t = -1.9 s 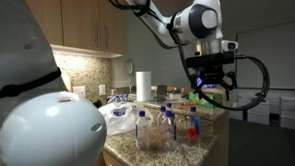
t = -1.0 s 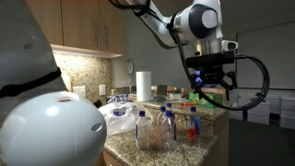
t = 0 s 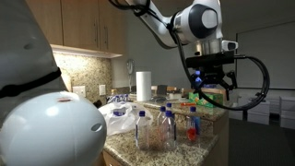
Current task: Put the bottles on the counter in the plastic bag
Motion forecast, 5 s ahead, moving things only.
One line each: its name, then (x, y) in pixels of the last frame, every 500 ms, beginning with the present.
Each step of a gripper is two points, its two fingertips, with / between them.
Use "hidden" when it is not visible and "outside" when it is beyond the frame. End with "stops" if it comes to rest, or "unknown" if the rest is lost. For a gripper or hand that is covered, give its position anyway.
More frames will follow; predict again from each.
gripper: (227, 100)/(202, 99) (206, 101)/(187, 97) (181, 96)/(165, 93) (173, 99)/(159, 97) (174, 109)/(160, 106) (171, 109)/(159, 107) (169, 114)/(160, 112) (166, 114)/(163, 113) (167, 109)/(165, 109) (168, 107)/(160, 105) (166, 111)/(158, 109)

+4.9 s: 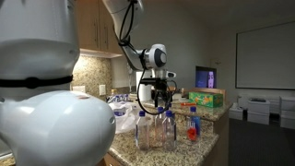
clear water bottle with blue cap: (161, 126) (159, 126) (156, 126) (156, 125) (156, 125) (156, 125) (155, 126) (155, 126) (154, 126) (155, 123) (157, 116)
gripper: (167, 110)/(157, 107) (164, 112)/(159, 111) (161, 110)/(161, 110) (163, 103)/(162, 102) (161, 108)/(154, 106) (163, 113)/(155, 110) (159, 112)/(158, 112) (160, 111)/(157, 110) (158, 110)/(150, 108) (156, 112)/(152, 111) (159, 108)/(154, 107)

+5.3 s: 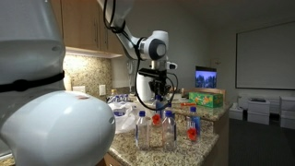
clear water bottle with blue cap: (158, 113) (148, 109) (135, 111) (131, 115) (129, 115) (126, 115) (124, 115) (126, 119) stops
gripper: (161, 101)/(157, 99) (155, 99)/(151, 96) (142, 103)/(139, 100) (137, 108)/(133, 105) (136, 107)/(130, 103) (133, 109)/(124, 102) (131, 108)/(121, 101) (137, 100)/(126, 95) (147, 93)/(136, 89) (168, 91)/(156, 90) (171, 98)/(158, 97)

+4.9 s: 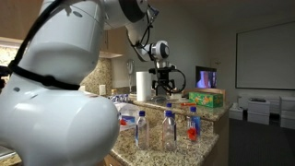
clear water bottle with blue cap: (169, 120) (169, 120) (169, 120) (169, 120) (169, 120) (169, 117) (168, 115) (155, 114) (142, 112) (130, 111) (123, 113)
gripper: (170, 96)/(158, 95) (176, 102)/(164, 100) (174, 107)/(163, 103) (173, 106)/(162, 103) (171, 107)/(165, 106) (171, 106)/(167, 105) (172, 101)/(167, 101) (159, 96)/(155, 95) (148, 98)/(144, 96) (140, 103)/(136, 101) (134, 106)/(131, 103)

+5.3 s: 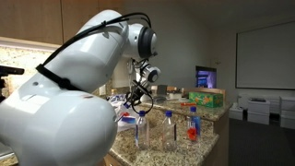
clear water bottle with blue cap: (120, 114) (119, 119) (121, 125) stops
gripper: (128, 108)/(125, 105) (125, 110)/(120, 104) (130, 106)/(120, 99) (148, 98)/(137, 92) (157, 92)/(145, 89) (156, 91)/(146, 89) (153, 104)/(145, 102) (148, 110)/(143, 107) (153, 101)/(146, 97) (148, 112)/(142, 105) (144, 111)/(138, 107)

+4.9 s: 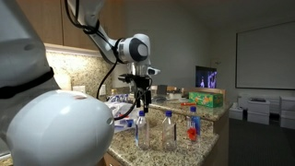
clear water bottle with blue cap: (142, 131) (142, 131) (142, 131) (144, 126) (148, 117) (142, 113) (134, 112) (126, 114) (118, 115) (115, 116) (113, 117)
gripper: (146, 113)/(139, 108) (145, 112)/(137, 108) (144, 117)/(139, 114) (142, 116)/(139, 114) (146, 107)/(143, 105) (147, 100)/(143, 98) (138, 104)/(135, 101) (130, 108)/(127, 105) (125, 109)/(123, 105) (117, 110)/(115, 106) (117, 113)/(113, 106)

